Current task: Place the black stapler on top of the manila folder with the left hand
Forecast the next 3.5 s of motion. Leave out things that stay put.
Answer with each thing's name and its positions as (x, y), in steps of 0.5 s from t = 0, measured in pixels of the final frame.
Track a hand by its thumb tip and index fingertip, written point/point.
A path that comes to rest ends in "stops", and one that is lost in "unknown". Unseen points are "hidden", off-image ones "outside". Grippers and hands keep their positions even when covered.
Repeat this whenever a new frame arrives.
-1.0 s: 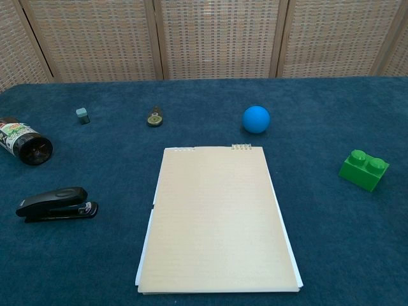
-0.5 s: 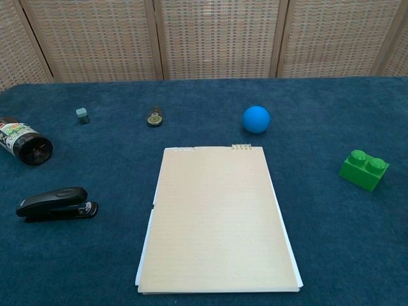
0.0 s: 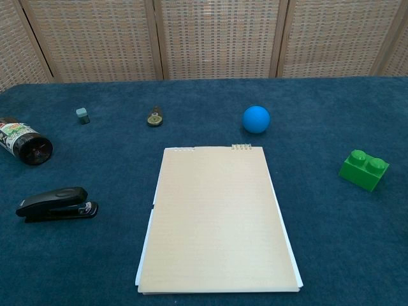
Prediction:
black stapler: (57, 205) (57, 205) (57, 205) (68, 196) (108, 180) (163, 173) (191, 189) (195, 193)
silver and black robot hand: outside (0, 193)/(12, 147) (44, 216)/(59, 174) (81, 208)/(90, 181) (125, 184)/(134, 167) (179, 179)/(190, 164) (207, 196)/(219, 183) (200, 191)/(231, 128)

